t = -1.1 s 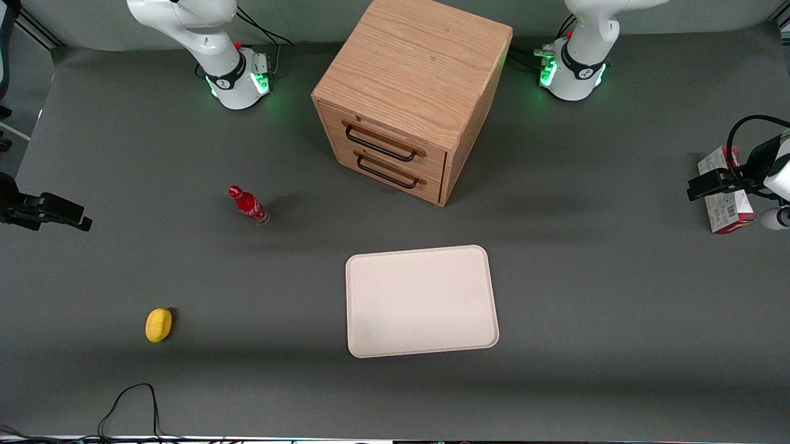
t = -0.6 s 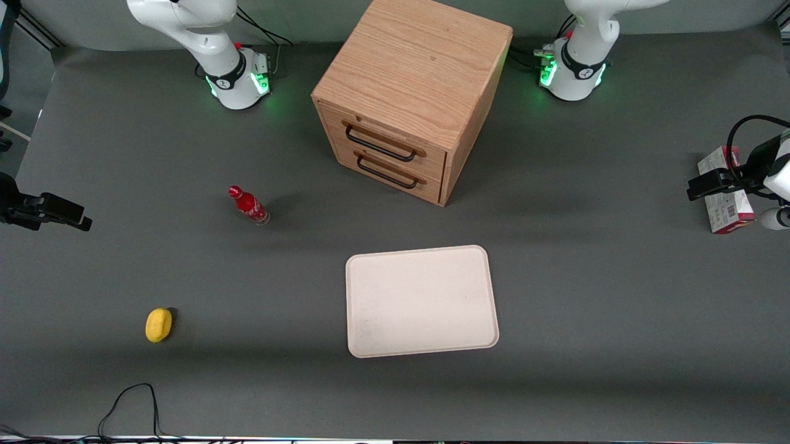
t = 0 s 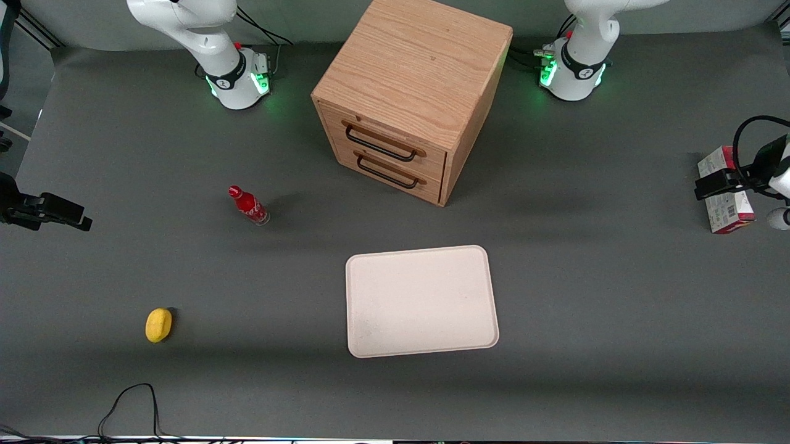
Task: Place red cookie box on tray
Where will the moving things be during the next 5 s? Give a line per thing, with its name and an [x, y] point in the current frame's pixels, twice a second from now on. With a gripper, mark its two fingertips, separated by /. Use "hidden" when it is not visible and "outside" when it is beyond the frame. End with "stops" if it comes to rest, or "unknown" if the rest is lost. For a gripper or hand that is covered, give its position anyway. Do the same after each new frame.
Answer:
red and white cookie box: [726, 190] [726, 190] [726, 190] [726, 190] [726, 190] [726, 190] [726, 190] [740, 190] [766, 191] [735, 199] [653, 215]
gripper: [699, 195]/[752, 188] [788, 175]/outside outside outside [748, 183]/[787, 181] [717, 188]/[752, 186] [714, 191]/[745, 190] [726, 191]/[730, 191] [754, 194]/[755, 194] outside [717, 202]/[719, 202]

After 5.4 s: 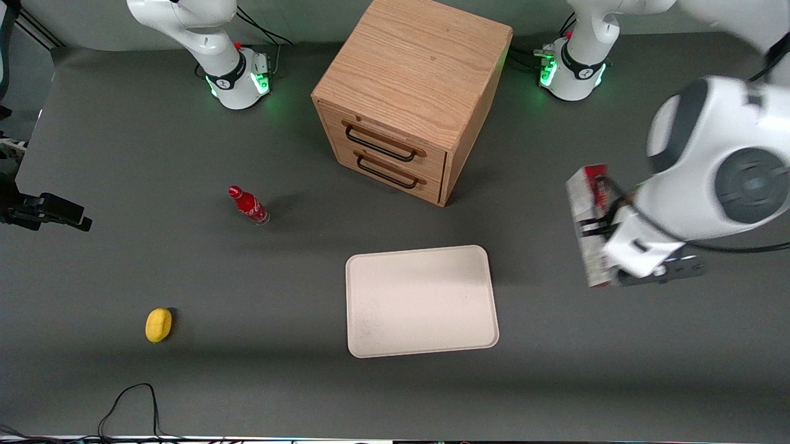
red and white cookie box: [595, 226] [542, 260] [491, 294] [482, 295] stops
gripper: [599, 229]/[601, 229] [509, 269]/[510, 268] [491, 299]/[493, 299] [480, 299]/[481, 299] [470, 299]/[486, 297] [461, 300]/[496, 295] [474, 304]/[510, 298] [563, 274]/[606, 269] [652, 232]/[697, 222] [674, 201]/[721, 191] [693, 193]/[742, 182]

